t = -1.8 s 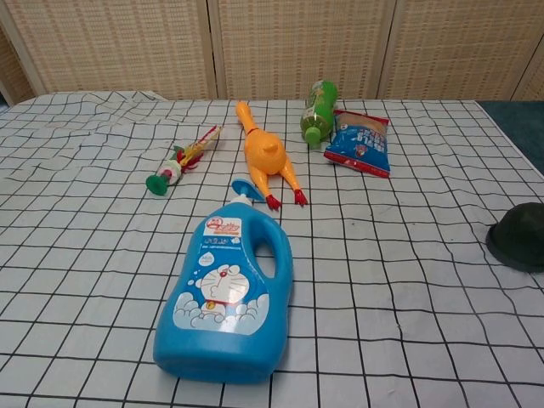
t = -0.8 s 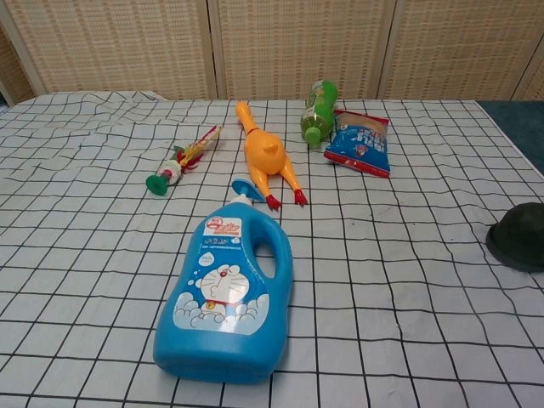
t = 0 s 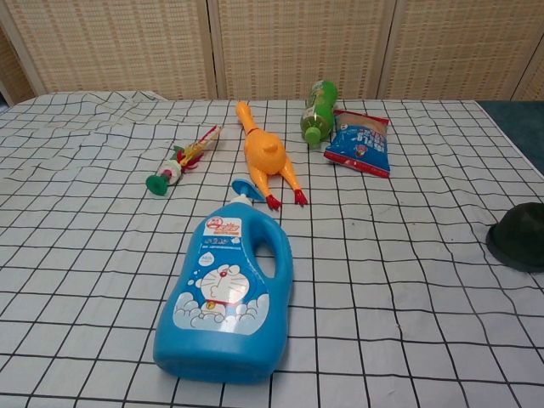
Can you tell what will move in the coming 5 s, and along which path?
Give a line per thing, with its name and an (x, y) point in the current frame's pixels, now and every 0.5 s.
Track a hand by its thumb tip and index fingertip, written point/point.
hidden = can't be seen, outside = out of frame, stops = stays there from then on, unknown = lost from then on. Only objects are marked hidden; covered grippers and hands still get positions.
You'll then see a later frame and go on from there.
black dice cup cover: (524, 233) (524, 233) (524, 233) (530, 236) (518, 174) (538, 149) hidden (533, 112) (541, 166) (515, 159) (530, 181)
black dice cup base tray: (520, 246) (520, 246) (520, 246) (526, 248) (509, 188) (533, 158) hidden (524, 122) (539, 171) (507, 172) (525, 189)
black robot hand: outside (542, 268)/(507, 194) (534, 274)/(495, 206) (537, 275)/(504, 220) (518, 220)/(491, 157) outside outside (532, 165)/(513, 79) outside (513, 206)/(478, 136) outside

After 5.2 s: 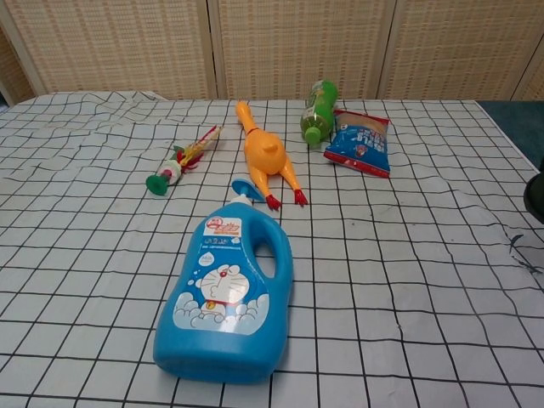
black dice cup cover: (542, 196) (519, 157) (538, 190) (533, 206) (538, 215) (537, 228) (536, 233) (539, 231) hidden hidden hidden
black dice cup base tray: (541, 200) (512, 171) (535, 195) (529, 214) (534, 225) (533, 241) (532, 247) stops
black robot hand: outside (533, 207)/(489, 133) outside (542, 243)/(510, 187) (542, 252)/(519, 196) (542, 258)/(527, 194) (542, 258)/(536, 189) outside outside outside outside

